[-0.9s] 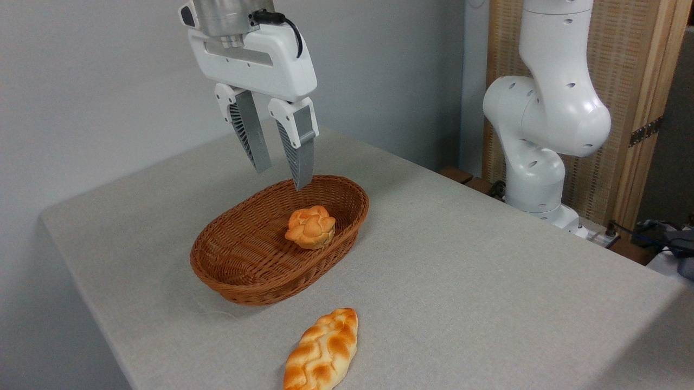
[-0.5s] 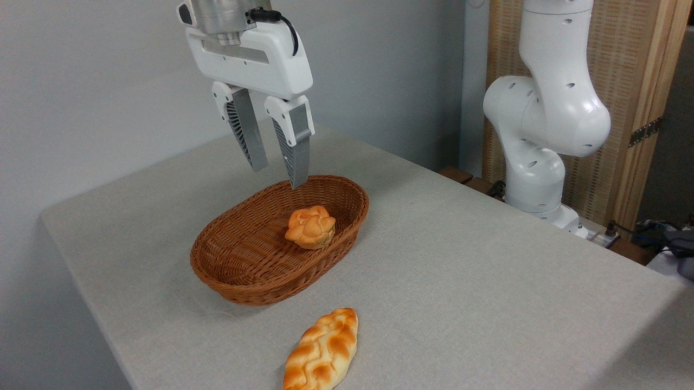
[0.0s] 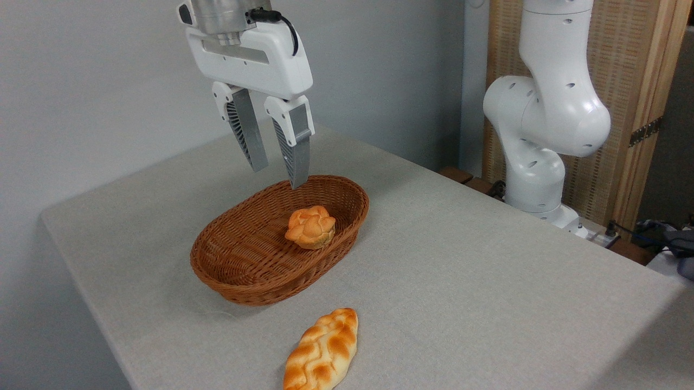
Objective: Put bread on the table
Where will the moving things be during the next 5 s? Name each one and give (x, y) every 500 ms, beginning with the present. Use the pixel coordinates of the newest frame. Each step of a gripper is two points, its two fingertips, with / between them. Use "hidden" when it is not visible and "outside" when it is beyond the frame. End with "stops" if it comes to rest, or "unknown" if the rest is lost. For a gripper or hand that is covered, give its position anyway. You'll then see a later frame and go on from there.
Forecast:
round knotted bread roll: (311, 227) (311, 227) (311, 227) (311, 228) (311, 228) (311, 229) (311, 230) (311, 229) (312, 226) (325, 222) (356, 223)
robot gripper: (258, 170)/(296, 188) (278, 170)/(312, 187) (301, 183)/(322, 201) (306, 203)/(319, 224) (310, 209)/(317, 230) (313, 213)/(316, 234) (317, 213)/(316, 234) (319, 215)/(316, 231) (318, 212)/(316, 226) (330, 207)/(329, 221) (365, 208)/(359, 222)

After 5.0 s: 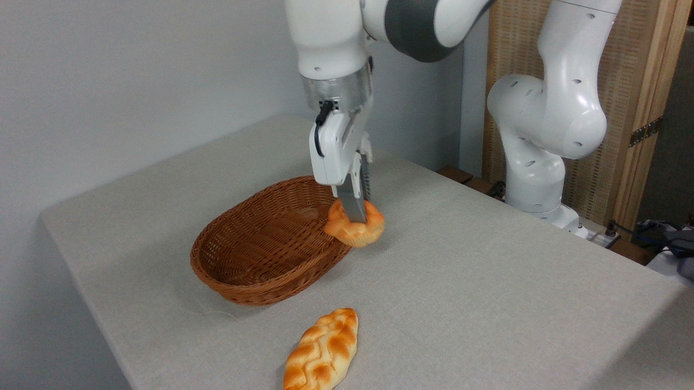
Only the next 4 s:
round knotted bread roll: (356, 223) (374, 239) (400, 249) (412, 252) stops
robot gripper: (365, 208)/(359, 222) (388, 223)/(378, 239) (405, 227)/(384, 255) (384, 213)/(371, 248) (330, 187)/(343, 220) (286, 161)/(316, 190) (260, 162)/(294, 186) (250, 168)/(284, 190) (248, 168)/(283, 190)

